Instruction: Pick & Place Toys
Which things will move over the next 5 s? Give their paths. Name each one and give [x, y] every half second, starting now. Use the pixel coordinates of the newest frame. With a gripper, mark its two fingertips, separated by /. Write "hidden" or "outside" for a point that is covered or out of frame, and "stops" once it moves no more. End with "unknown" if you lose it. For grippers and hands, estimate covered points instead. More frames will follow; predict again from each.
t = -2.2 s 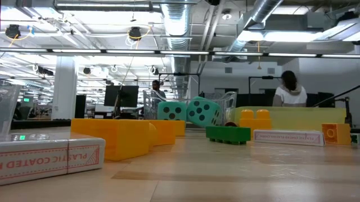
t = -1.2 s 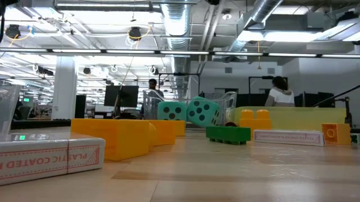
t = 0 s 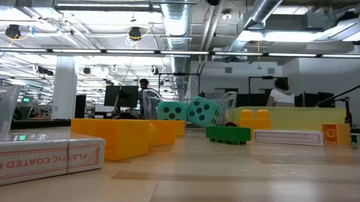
robot's right gripper: outside outside outside outside outside outside outside/[192, 4] [205, 13]/[213, 49] [247, 75]/[263, 98] [226, 84]/[245, 100] [219, 121]/[240, 131]

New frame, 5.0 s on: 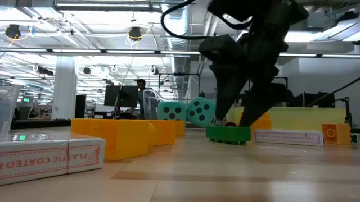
green toy brick: [228, 135] [227, 134] [221, 126] [203, 84] [215, 43] [257, 40] [266, 60] [248, 85] [249, 89] [248, 89] [245, 90]
robot's right gripper: [219, 121]/[240, 131] [226, 141]/[248, 146] [227, 137]/[237, 140] [201, 87]/[210, 91] [214, 42]/[222, 46] [263, 42]/[270, 43] [268, 68]/[277, 68] [246, 88]/[255, 92] [246, 90]/[254, 93] [244, 90]/[252, 93] [241, 93]/[250, 97]

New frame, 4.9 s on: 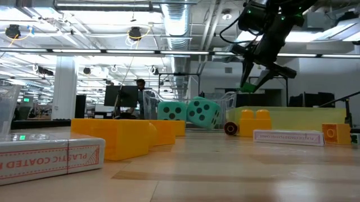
green toy brick: [246, 88] [242, 98] [242, 97] [242, 102] hidden hidden hidden hidden hidden hidden hidden
robot's right gripper: [241, 89]/[250, 93] [238, 97]/[247, 101] [237, 96]/[247, 101] [236, 96]/[248, 101] [230, 89]/[243, 96] [267, 97]/[271, 97] [269, 114]/[269, 114] [259, 118]/[259, 118] [256, 105]/[256, 105] [255, 63]/[255, 63] [255, 34]/[256, 34]

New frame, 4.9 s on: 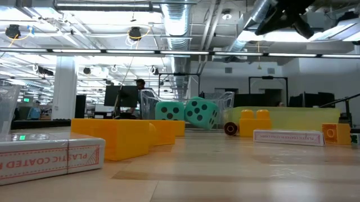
robot's left gripper: outside outside outside [92, 55]/[95, 49] [111, 85]/[104, 84] [130, 106]/[121, 108] [127, 122]/[118, 123] [123, 124]/[111, 122] [123, 124]/[120, 123] [122, 123]/[123, 123] [114, 132]/[117, 132]
robot's right gripper: [255, 35]/[255, 36] [253, 31]/[256, 33] [247, 21]/[258, 37] [245, 16]/[258, 37] [244, 10]/[257, 32] [244, 10]/[257, 32] [245, 9]/[257, 32] [245, 8]/[257, 31] [247, 4]/[259, 28] stops

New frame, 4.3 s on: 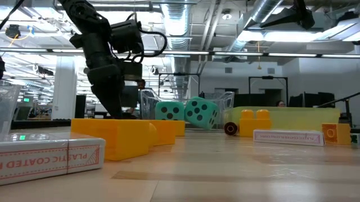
red toy brick: hidden hidden hidden hidden hidden hidden hidden [136, 108] [158, 27] hidden hidden
robot's left gripper: [122, 124]/[120, 122] [118, 127]/[122, 128] [112, 132]/[112, 132] [125, 110]/[124, 112] [135, 111]/[132, 112] [132, 124]/[129, 126] [130, 126]/[129, 126] [133, 111]/[133, 110] [153, 38]/[153, 31] outside outside
robot's right gripper: [248, 2]/[259, 27] [248, 2]/[260, 27] [248, 2]/[260, 27] [250, 1]/[261, 27] [249, 2]/[260, 27] [249, 2]/[260, 27] [249, 2]/[260, 27] [249, 2]/[260, 27] outside/[242, 11] outside outside

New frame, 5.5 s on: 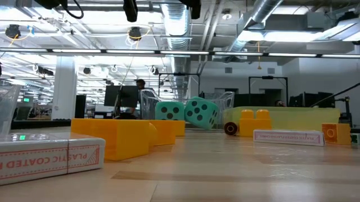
robot's right gripper: outside outside outside outside outside outside outside outside outside outside [250, 53]/[255, 56]

